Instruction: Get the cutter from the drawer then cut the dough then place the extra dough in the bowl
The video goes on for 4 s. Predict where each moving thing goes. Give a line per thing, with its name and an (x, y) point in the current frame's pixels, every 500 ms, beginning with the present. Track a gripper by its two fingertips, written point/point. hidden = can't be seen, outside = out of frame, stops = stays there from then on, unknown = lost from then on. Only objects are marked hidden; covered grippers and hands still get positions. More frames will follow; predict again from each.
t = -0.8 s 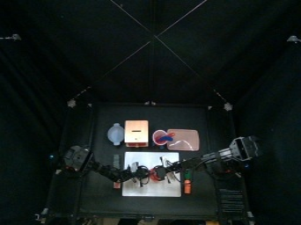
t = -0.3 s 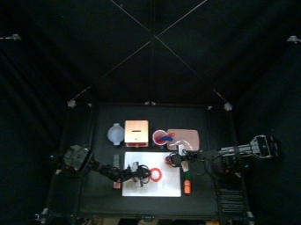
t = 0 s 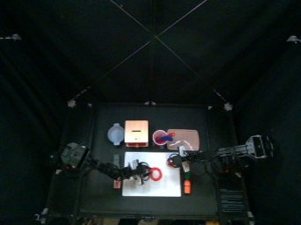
red dough ring: (155, 174) (155, 174) (155, 174) (155, 174) (155, 174) (152, 170) (139, 146) (121, 130) (115, 131)
left gripper: (152, 170)/(152, 173) (151, 166)/(152, 174) (153, 166)/(154, 174) (154, 167)/(154, 174) (153, 169)/(153, 175) (152, 166)/(151, 169) (138, 142)/(138, 144) (120, 128)/(120, 130) (112, 127)/(115, 130)

